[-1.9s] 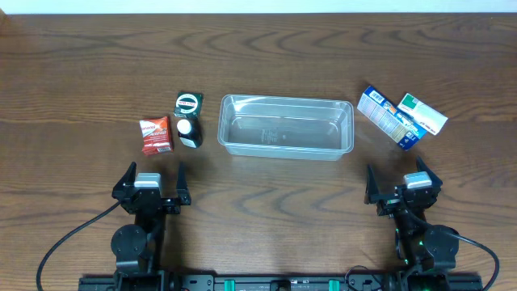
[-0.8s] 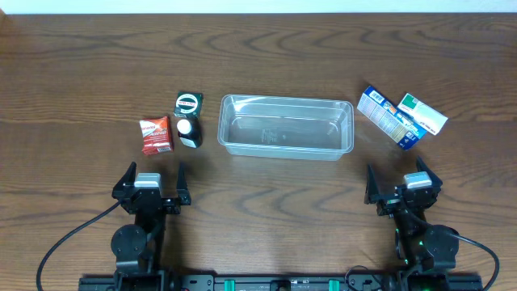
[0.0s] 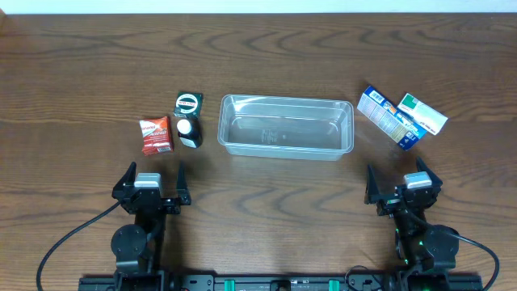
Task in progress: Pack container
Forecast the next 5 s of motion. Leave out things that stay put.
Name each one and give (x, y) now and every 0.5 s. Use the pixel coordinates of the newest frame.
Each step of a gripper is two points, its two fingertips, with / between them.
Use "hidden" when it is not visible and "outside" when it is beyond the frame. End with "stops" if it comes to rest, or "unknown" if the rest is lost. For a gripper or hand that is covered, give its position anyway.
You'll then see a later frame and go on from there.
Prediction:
robot's right gripper: (370, 166)/(415, 158) (370, 166)/(415, 158) (370, 166)/(415, 158) (370, 166)/(415, 158) (370, 166)/(415, 158) (370, 166)/(415, 158) (366, 168)/(410, 158) (368, 123)/(413, 108) (391, 103)/(439, 86) (384, 110)/(419, 92) (382, 115)/(404, 101)

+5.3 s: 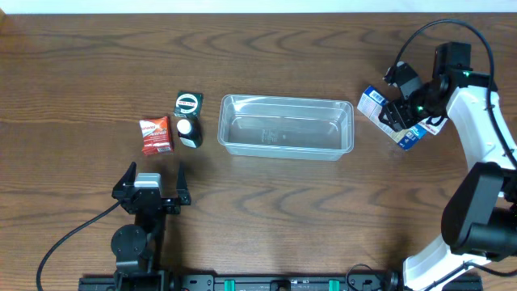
blue Kool Fever box: (391, 118) (391, 117) (392, 118) (388, 103) (354, 92) (313, 115) (308, 117) (306, 122) (309, 132) (311, 135) (311, 137)
robot's right gripper: (381, 118)/(401, 106) (385, 117)/(401, 108) (394, 113)/(394, 113) (406, 95)/(406, 95) (346, 105)/(346, 105) (320, 115)/(320, 115) (311, 113)/(311, 113) (309, 118)/(309, 118) (309, 127)/(309, 127) (306, 145)/(307, 128) (303, 143)/(307, 131)

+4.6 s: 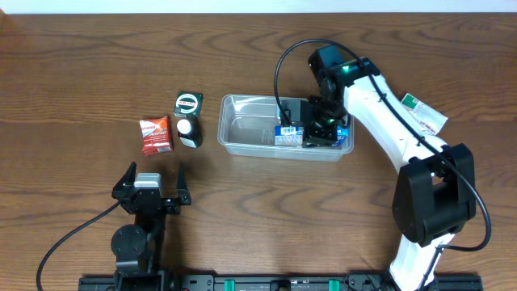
blue Kool Fever box: (311, 135) (311, 138) (311, 138) (311, 142) (311, 149) (310, 154) (309, 154) (308, 148) (308, 143) (310, 137) (311, 131)
robot's right gripper: (304, 147)/(305, 129) (303, 141)/(307, 130) (302, 123)/(302, 123) (308, 126)/(308, 126) (310, 141)/(310, 141) (310, 147)/(310, 147) (310, 151)/(310, 151) (311, 153)/(311, 153) (319, 132)/(319, 132) (330, 112)/(330, 112) (330, 111)/(330, 111)

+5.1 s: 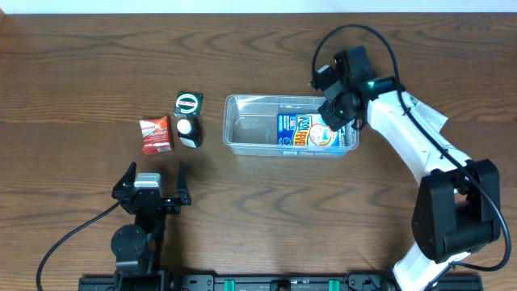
white and green box: (422, 114) (422, 114) (422, 114) (422, 114) (422, 114) (420, 114) (415, 114) (414, 109) (399, 95) (340, 108) (321, 131)
robot's right gripper: (328, 113)/(332, 110) (370, 95)/(408, 74) (409, 102)/(445, 84) (407, 119)/(437, 101) (412, 123)/(439, 109) (409, 127)/(430, 120) (406, 123)/(418, 121) (407, 119)/(420, 117) (395, 105)/(408, 102) (343, 112)/(354, 99) (322, 129)/(330, 111)

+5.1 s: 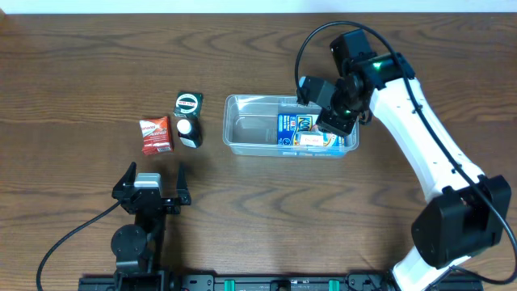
robot's right gripper: (321, 129)/(329, 112) (317, 131)/(325, 118) (304, 148)/(312, 136) (304, 155)/(313, 143) (313, 155)/(323, 142) (321, 149)/(331, 138) (286, 145)/(296, 132) (286, 150)/(296, 139) (311, 145)/(324, 134) (324, 132)/(337, 121) (308, 119)/(326, 104)

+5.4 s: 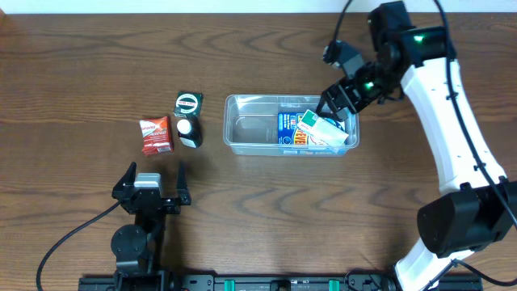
robot's left gripper: (136, 164)/(180, 164) (136, 164)/(180, 164) (136, 164)/(180, 164) (136, 164)/(180, 164) (136, 164)/(180, 164) (142, 162)/(185, 164) (131, 156)/(175, 153) (123, 132)/(163, 121) (129, 136)/(167, 125) (124, 129)/(162, 116) (119, 124)/(158, 110)
robot's right gripper: (320, 112)/(346, 95) (346, 88)/(379, 75) (366, 73)/(405, 68) (366, 80)/(405, 76) (373, 83)/(413, 78) stops

